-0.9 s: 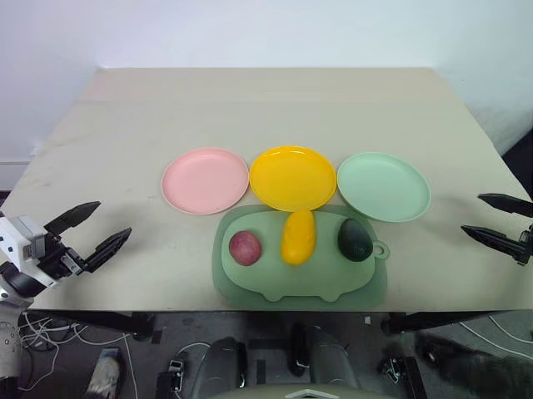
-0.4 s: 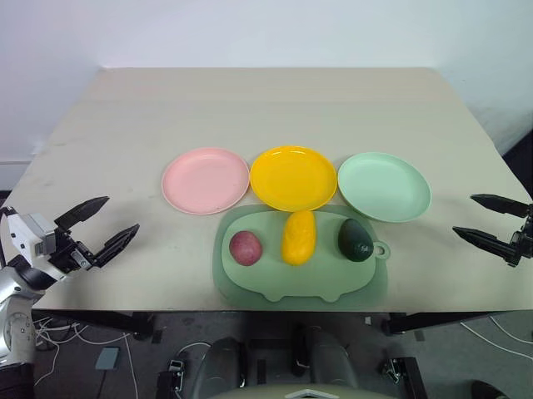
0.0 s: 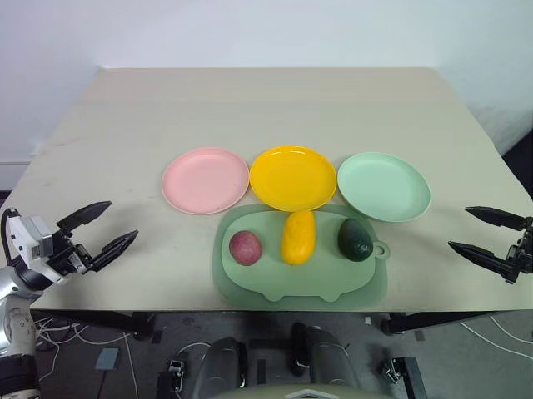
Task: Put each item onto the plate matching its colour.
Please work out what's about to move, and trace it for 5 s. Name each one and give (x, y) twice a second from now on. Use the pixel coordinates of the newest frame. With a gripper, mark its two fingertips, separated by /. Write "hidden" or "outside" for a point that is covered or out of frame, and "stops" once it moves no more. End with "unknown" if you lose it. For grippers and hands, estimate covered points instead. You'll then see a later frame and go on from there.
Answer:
dark green avocado: (355, 240) (355, 240) (355, 240) (355, 240) (354, 242) (377, 191) (378, 187) (377, 189) (376, 189) hidden hidden
left gripper: (112, 202)/(138, 230) (134, 198)/(156, 227) (149, 195)/(170, 224) (152, 193)/(174, 222) (150, 192)/(172, 222) (148, 193)/(170, 222) (145, 194)/(169, 223) (137, 193)/(163, 222) (138, 196)/(164, 226) (132, 207)/(160, 237) (131, 203)/(160, 233)
right gripper: (465, 209)/(448, 242) (431, 221)/(412, 254) (377, 224)/(358, 243) (339, 227)/(334, 244) (330, 228)/(329, 247) (358, 178)/(354, 192) (363, 175)/(359, 186) (348, 188)/(339, 220) (300, 202)/(317, 239) (278, 226)/(306, 254) (271, 226)/(295, 256)

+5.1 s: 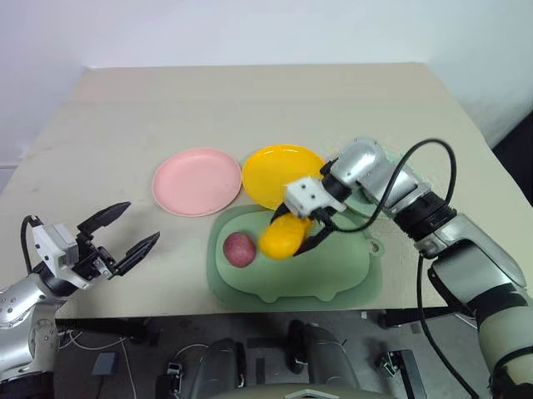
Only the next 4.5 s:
yellow mango: (286, 234) (292, 170) (297, 175) stops
reddish-pink passion fruit: (241, 249) (241, 249) (241, 249) (245, 248) (245, 248) (245, 248) (237, 221) (227, 204) (217, 187) (213, 175)
left gripper: (131, 202)/(160, 232) (143, 200)/(169, 230) (160, 207)/(182, 239) (192, 214)/(208, 249) (231, 219)/(241, 259) (255, 226)/(271, 262) (240, 204)/(260, 228) (207, 183)/(229, 210) (174, 162)/(198, 193) (132, 165)/(158, 196)
right gripper: (270, 224)/(293, 256) (294, 155)/(285, 188) (306, 152)/(298, 180) (381, 224)/(381, 263) (395, 229)/(391, 270) (382, 225)/(376, 268) (375, 223)/(369, 264) (371, 220)/(365, 261) (368, 218)/(361, 257) (374, 214)/(364, 253)

